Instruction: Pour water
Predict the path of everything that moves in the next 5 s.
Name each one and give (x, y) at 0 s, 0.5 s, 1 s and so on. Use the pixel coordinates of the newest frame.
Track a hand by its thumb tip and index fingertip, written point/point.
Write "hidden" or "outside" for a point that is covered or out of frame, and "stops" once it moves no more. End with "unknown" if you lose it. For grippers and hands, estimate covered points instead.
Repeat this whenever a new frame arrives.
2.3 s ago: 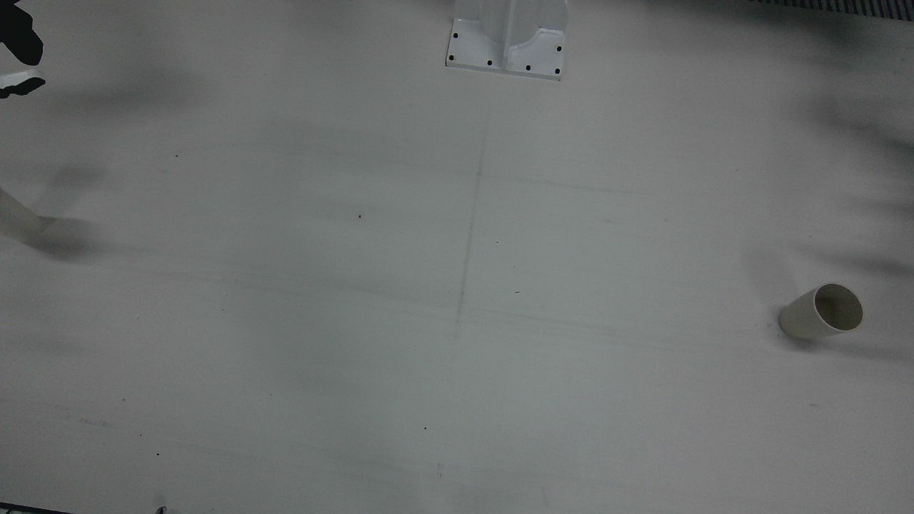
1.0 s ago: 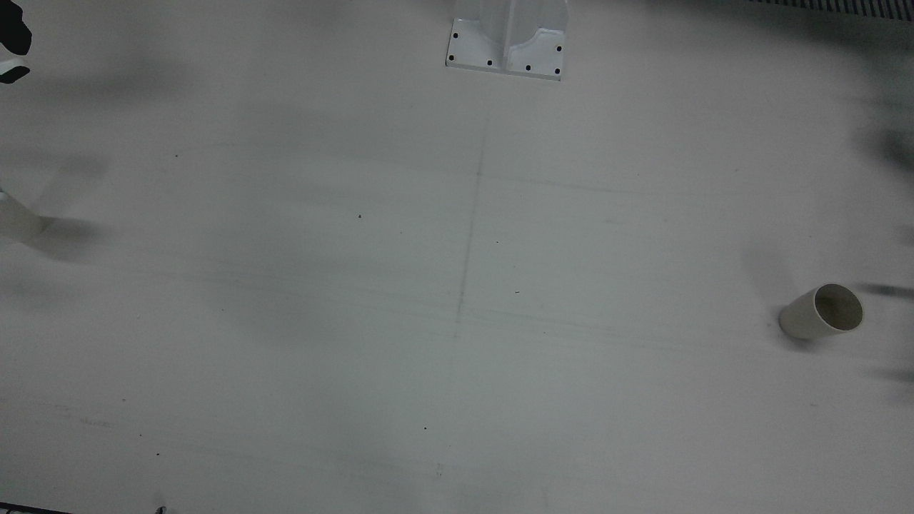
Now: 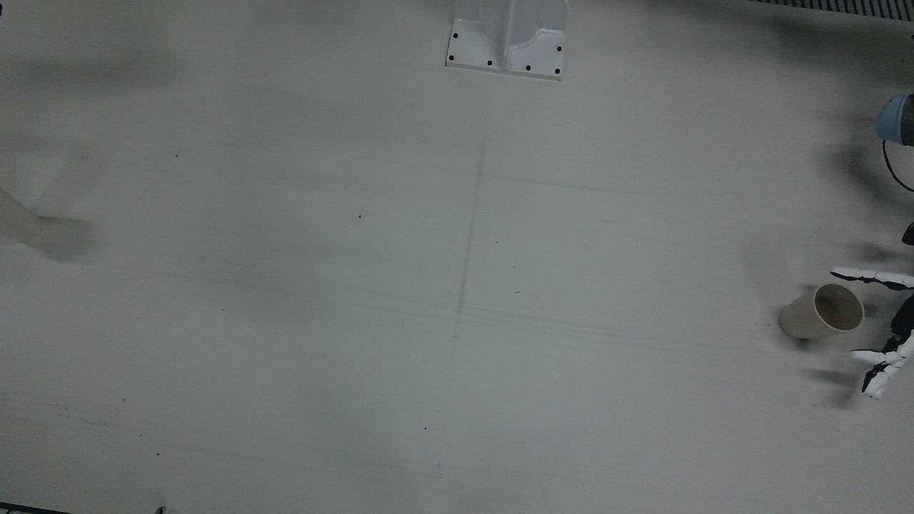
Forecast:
beige cup with dark interior: (821, 311) (818, 317) (815, 322) (813, 327) (813, 323) (813, 318) (813, 313) (807, 308) (796, 304) (784, 301) (782, 297)
right robot hand: (831, 271)/(853, 354) (815, 277)/(846, 341) (798, 283)/(840, 328) (783, 289)/(835, 315) (789, 300)/(843, 311) (785, 296)/(838, 308) (782, 291)/(834, 306) (774, 286)/(824, 302) (762, 281)/(808, 298) (750, 277)/(792, 294) (748, 257)/(790, 290)

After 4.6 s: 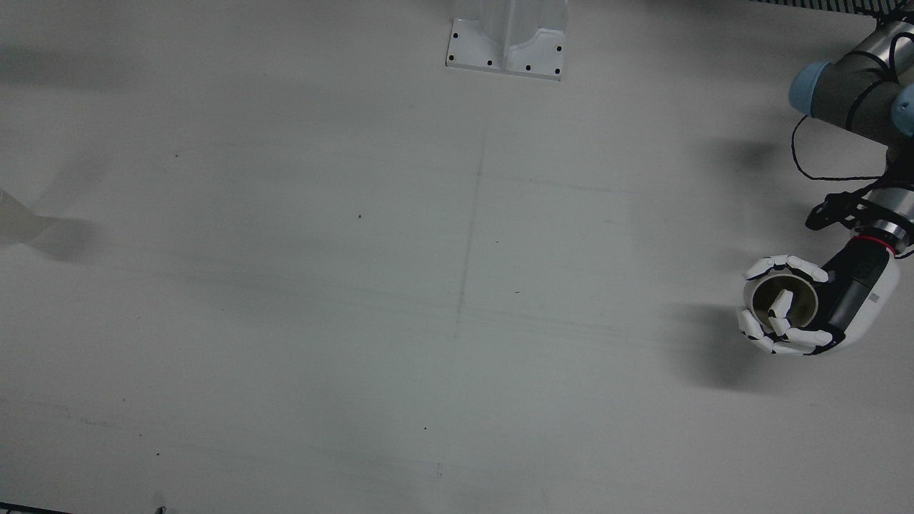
beige cup with dark interior: (781, 300) (782, 296) (782, 292) (775, 290) (750, 288) (726, 287) (715, 287) (715, 287) (715, 287) (715, 287) (708, 285)
right robot hand: (747, 276)/(788, 293) (748, 251)/(790, 289) (749, 227)/(792, 285) (743, 215)/(786, 283) (718, 233)/(763, 284) (694, 251)/(740, 285) (684, 258)/(730, 286) (683, 258)/(727, 286) stops

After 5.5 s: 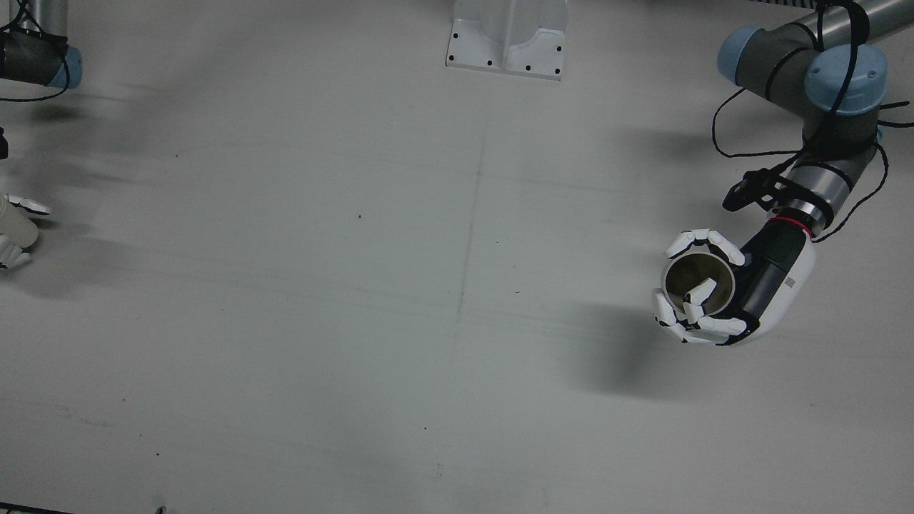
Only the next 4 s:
beige cup with dark interior: (698, 283) (598, 283) (526, 269) (496, 237) (533, 228) (651, 265) (768, 301) (802, 317) (827, 331)
white paper cup: (7, 223) hidden hidden hidden (353, 178) hidden hidden hidden hidden
left robot hand: (50, 213)/(29, 257) outside (23, 138)/(0, 178) (185, 153)/(195, 204) (317, 166)/(354, 224) outside outside outside outside
right robot hand: (667, 256)/(713, 281) (570, 251)/(618, 279) (504, 238)/(540, 267) (475, 205)/(509, 236) (511, 198)/(546, 229) (628, 241)/(662, 271) (744, 283)/(778, 312) (777, 290)/(797, 334) (801, 294)/(806, 355)

